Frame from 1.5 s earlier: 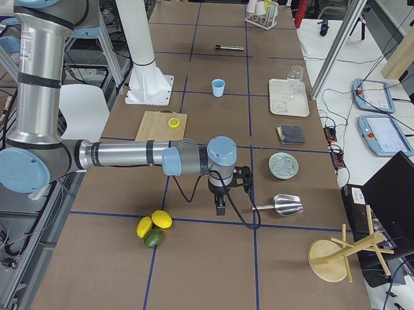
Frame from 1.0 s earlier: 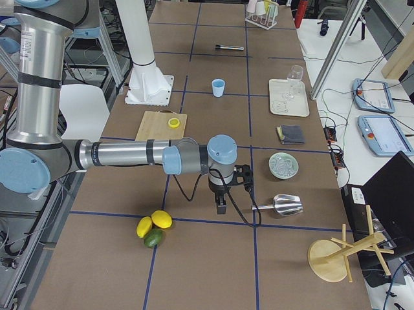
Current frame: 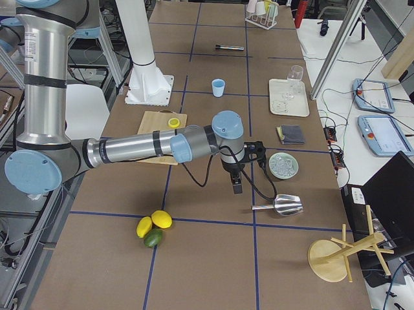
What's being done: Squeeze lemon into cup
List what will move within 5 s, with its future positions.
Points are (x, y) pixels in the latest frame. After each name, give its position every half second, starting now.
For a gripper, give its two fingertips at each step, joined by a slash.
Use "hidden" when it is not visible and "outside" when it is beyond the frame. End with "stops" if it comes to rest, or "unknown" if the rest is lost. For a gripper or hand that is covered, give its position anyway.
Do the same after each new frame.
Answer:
robot's right gripper: (235, 170)/(238, 191) (239, 153)/(245, 172) (227, 129)/(230, 146) (210, 119)/(210, 133) (192, 116)/(191, 129) (181, 115)/(180, 127) (177, 116)/(176, 128) (175, 118)/(175, 129) stops

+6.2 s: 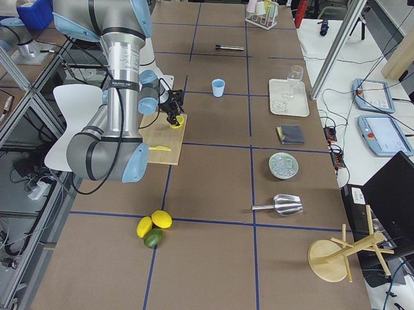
yellow lemon slice: (179, 119) (182, 113) (197, 99) (213, 85) (222, 76) (222, 76) (222, 76) hidden hidden hidden hidden
robot's right gripper: (179, 118)/(178, 126) (182, 111)/(181, 119) (189, 97)/(188, 105) (209, 82)/(208, 89) (224, 74)/(224, 79) (224, 74)/(223, 80) (220, 76)/(219, 81) (219, 75)/(218, 82) (221, 73)/(220, 82) (238, 82)/(241, 92) (261, 112)/(270, 125)

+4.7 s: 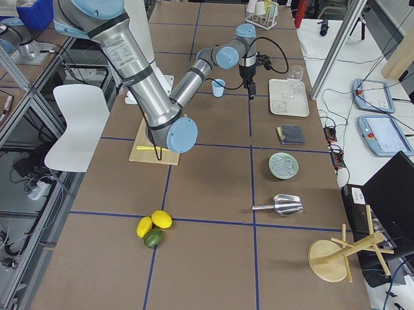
steel muddler with black tip: (230, 48) (230, 48) (230, 48) (230, 48) (230, 48) (230, 48) (230, 48) (230, 47) (236, 43) (241, 39) (242, 39)
robot's left gripper: outside outside (251, 6)/(246, 11) (246, 23)/(244, 27) (241, 40)/(240, 44) (240, 45)/(239, 49) (239, 46)/(238, 50) (239, 47)/(238, 51) (239, 47)/(238, 50) (246, 42)/(245, 44) (260, 31)/(258, 33)
robot's right gripper: (246, 89)/(251, 100) (267, 129)/(278, 143) (244, 199)/(254, 220) (235, 214)/(241, 238) stops

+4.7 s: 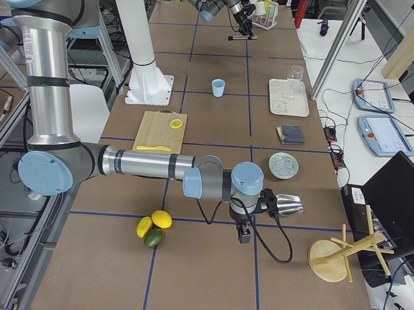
steel muddler with black tip: (243, 38) (241, 40) (238, 44) (232, 53) (225, 61) (221, 68) (222, 71) (222, 73) (222, 72) (225, 66) (230, 65)
robot's left gripper: (252, 37)/(251, 40) (260, 29)/(258, 31) (243, 39)/(239, 40) (228, 53)/(225, 53) (228, 58)/(224, 59) (228, 59)/(224, 60) (229, 63)/(226, 64) (229, 70)/(225, 71) (229, 64)/(225, 65) (233, 56)/(229, 57) (239, 59)/(236, 60)

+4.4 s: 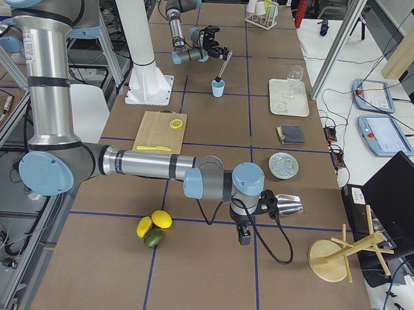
steel muddler with black tip: (224, 66) (229, 65) (233, 64) (236, 57) (237, 46) (237, 39) (233, 41) (232, 43) (231, 45) stops
robot's left gripper: (231, 57)/(228, 58) (238, 58)/(235, 59) (244, 61)/(241, 62) (248, 55)/(246, 57) (252, 41)/(251, 44) (247, 37)/(246, 40) (243, 40)/(243, 43) (242, 41)/(242, 44) (240, 45)/(240, 48) (239, 47)/(238, 50) (238, 46)/(238, 51)

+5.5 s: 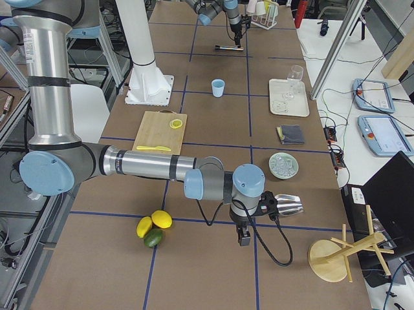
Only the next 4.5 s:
robot's left gripper: (241, 39)/(240, 48) (253, 10)/(249, 18) outside outside stops
robot's right gripper: (236, 216)/(241, 240) (236, 217)/(241, 241) (236, 217)/(240, 241) (236, 217)/(241, 241) (235, 217)/(240, 241) (236, 215)/(241, 239) (237, 212)/(241, 236) (238, 209)/(242, 233) (238, 203)/(243, 227) (237, 204)/(241, 228)

